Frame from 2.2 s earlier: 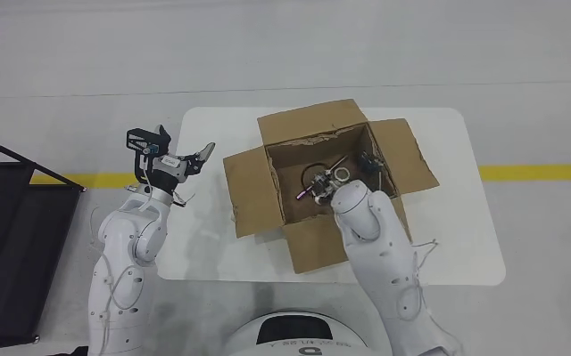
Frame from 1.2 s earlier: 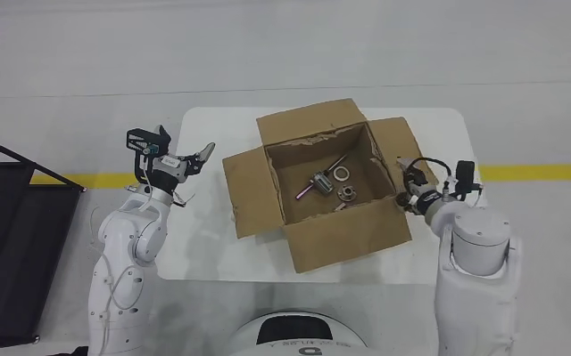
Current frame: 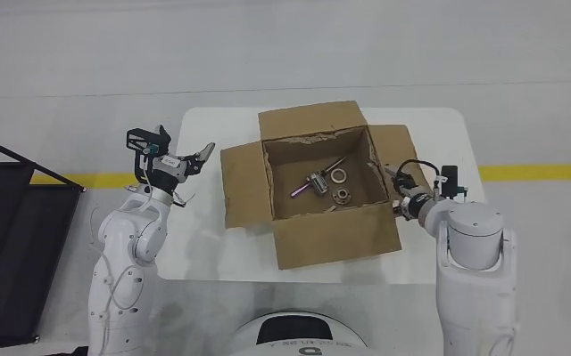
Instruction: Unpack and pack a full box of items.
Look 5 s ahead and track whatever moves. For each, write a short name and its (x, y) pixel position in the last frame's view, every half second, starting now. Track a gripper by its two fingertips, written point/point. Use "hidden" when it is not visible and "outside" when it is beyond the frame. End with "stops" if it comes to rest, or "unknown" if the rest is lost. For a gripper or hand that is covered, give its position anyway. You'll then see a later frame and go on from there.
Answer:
clear tape strip: (257, 229) (242, 215) (243, 216) (244, 216) (244, 216) (244, 216) (244, 216) (244, 216) (244, 209) (243, 200) (243, 199)
robot's left gripper: (161, 129)/(216, 147) (161, 129)/(216, 147) (161, 129)/(216, 147) (161, 129)/(216, 147) (152, 134)/(208, 154) (191, 161)/(226, 197) (161, 116)/(215, 149) (163, 122)/(215, 153) (192, 157)/(227, 194) (187, 123)/(234, 156) (234, 114)/(268, 157)
robot's right gripper: (386, 163)/(392, 209) (387, 171)/(392, 219) (425, 151)/(402, 196) (365, 153)/(357, 198) (348, 147)/(349, 192) stops

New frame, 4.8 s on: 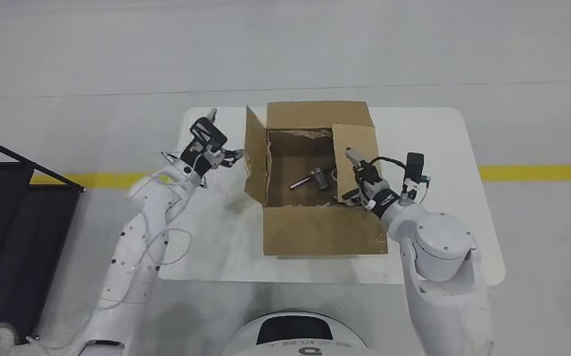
robot's left gripper: (211, 110)/(253, 149) (247, 118)/(278, 162) (246, 128)/(275, 171) (243, 127)/(274, 170) (243, 127)/(274, 170) (243, 126)/(275, 169) (256, 132)/(282, 177) (257, 134)/(282, 179) (257, 134)/(282, 179) (251, 120)/(283, 166) (226, 117)/(272, 165)
robot's right gripper: (348, 147)/(349, 192) (348, 147)/(349, 192) (336, 144)/(342, 187) (348, 142)/(338, 185) (379, 120)/(358, 163) (398, 108)/(373, 149) (430, 94)/(396, 132) (418, 92)/(383, 127) (412, 88)/(368, 120) (435, 83)/(383, 111) (419, 82)/(371, 117)

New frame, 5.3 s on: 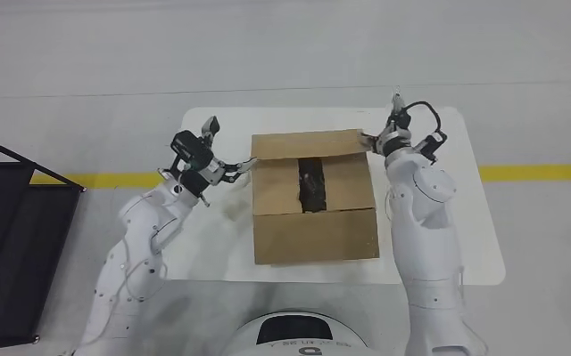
brown cardboard box: (313, 191) (312, 191) (312, 191) (312, 191) (312, 191) (312, 191) (311, 191) (310, 180) stops
robot's left gripper: (213, 118)/(260, 161) (226, 125)/(268, 162) (228, 138)/(268, 169) (229, 137)/(268, 164) (229, 137)/(268, 164) (229, 137)/(268, 164) (229, 137)/(268, 164) (229, 137)/(268, 164) (199, 122)/(246, 148) (175, 143)/(224, 164) (171, 150)/(221, 169)
robot's right gripper: (398, 92)/(365, 136) (399, 99)/(376, 144) (408, 94)/(379, 139) (402, 117)/(378, 164) (393, 142)/(378, 189) (381, 194)/(389, 235) (367, 206)/(367, 247) (380, 151)/(361, 207) (378, 128)/(354, 179) (363, 119)/(346, 168) (353, 124)/(351, 172)

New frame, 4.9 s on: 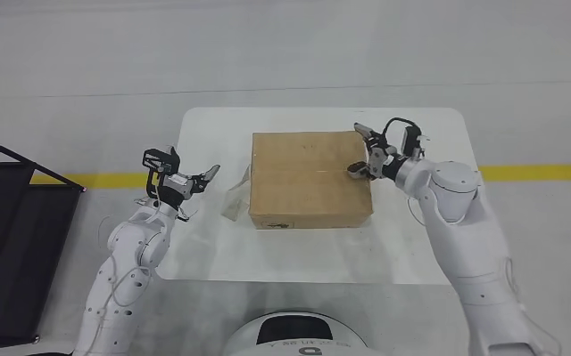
clear tape strip: (236, 198) (236, 198) (237, 194) (238, 182) (239, 167) (247, 159) (272, 153) (293, 154) (297, 159) stops
robot's left gripper: (171, 150)/(220, 168) (176, 153)/(224, 178) (202, 165)/(243, 196) (210, 153)/(252, 184) (198, 140)/(243, 170) (208, 127)/(254, 161) (248, 97)/(291, 146) (288, 71)/(337, 133) (196, 99)/(256, 136) (196, 139)/(245, 167) (207, 127)/(254, 157)

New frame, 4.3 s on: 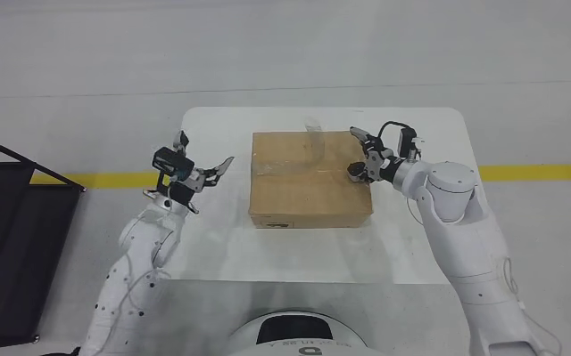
clear tape strip: (297, 159) (297, 160) (297, 160) (297, 160) (297, 160) (297, 160) (297, 160) (297, 160) (297, 160) (298, 160) (309, 168)
robot's left gripper: (180, 132)/(234, 160) (208, 133)/(256, 163) (222, 129)/(264, 161) (230, 133)/(271, 167) stops
robot's right gripper: (352, 126)/(350, 173) (352, 126)/(350, 173) (352, 126)/(350, 173) (352, 126)/(350, 173) (352, 126)/(350, 173) (383, 112)/(374, 157) (363, 117)/(373, 157) (317, 134)/(360, 154) (285, 164)/(342, 160) (303, 157)/(349, 158) (352, 162)/(374, 168)

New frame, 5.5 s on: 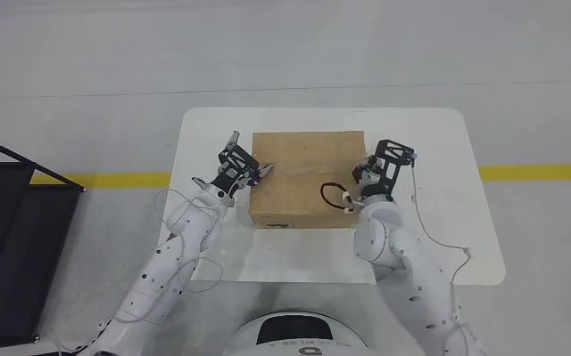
robot's right gripper: (366, 157)/(366, 157) (370, 159)/(371, 159) (380, 166)/(380, 166) (374, 164)/(385, 169) (391, 168)/(406, 176) (393, 168)/(427, 192) (381, 142)/(408, 170) (347, 140)/(365, 166) (264, 137)/(289, 158) (252, 137)/(281, 161) (265, 138)/(290, 164)

